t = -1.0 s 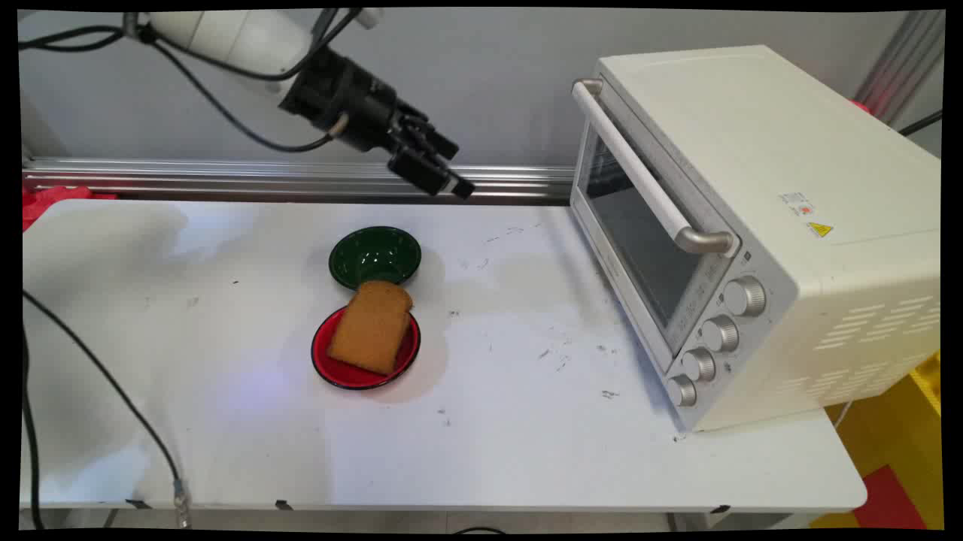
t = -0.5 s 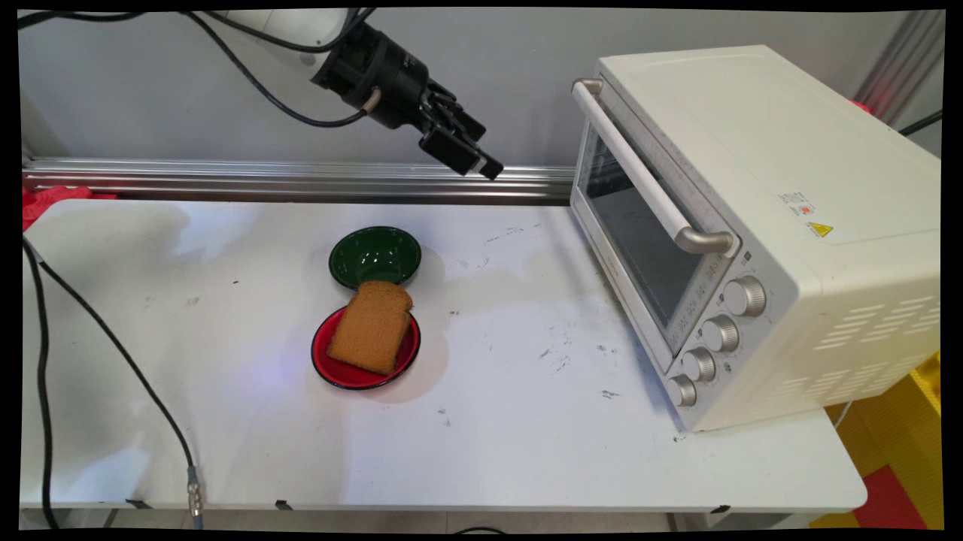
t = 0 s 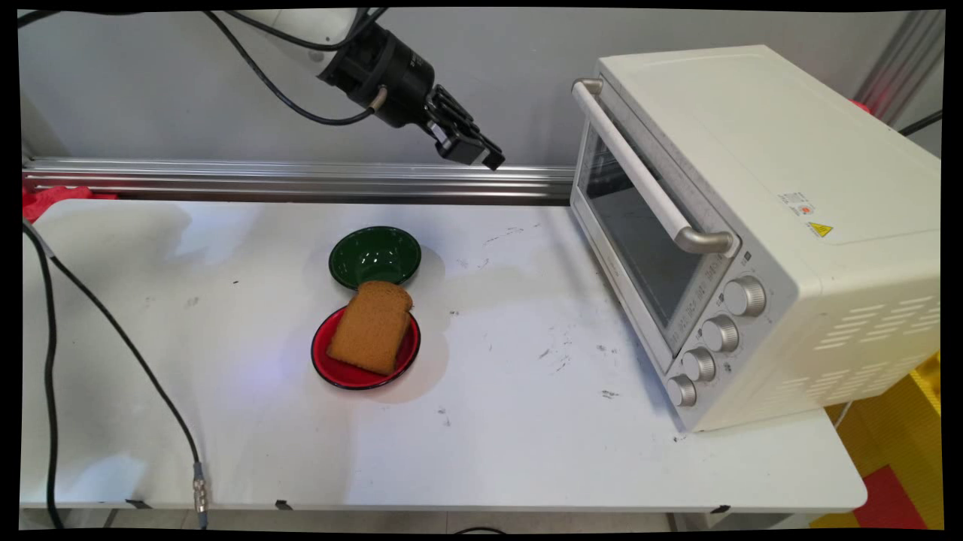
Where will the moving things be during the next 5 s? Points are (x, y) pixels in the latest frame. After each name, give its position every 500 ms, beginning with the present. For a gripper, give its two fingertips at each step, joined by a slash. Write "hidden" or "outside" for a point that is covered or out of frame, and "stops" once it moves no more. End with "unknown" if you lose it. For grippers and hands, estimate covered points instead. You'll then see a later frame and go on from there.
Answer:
toaster oven glass door: (643, 219) (643, 219) (643, 219) (643, 219) (643, 219) (643, 219) (635, 222) (617, 227) (599, 233) (579, 244) (565, 254)
black robot gripper: (500, 162)/(484, 140) (514, 162)/(503, 150) (561, 144)/(553, 133) (608, 123)/(601, 115) (629, 130)/(623, 122) (645, 144)/(639, 136) (642, 160)/(636, 152) (610, 180)/(604, 172) (579, 201)/(573, 192) (545, 222)/(539, 213) (521, 240)/(515, 229)

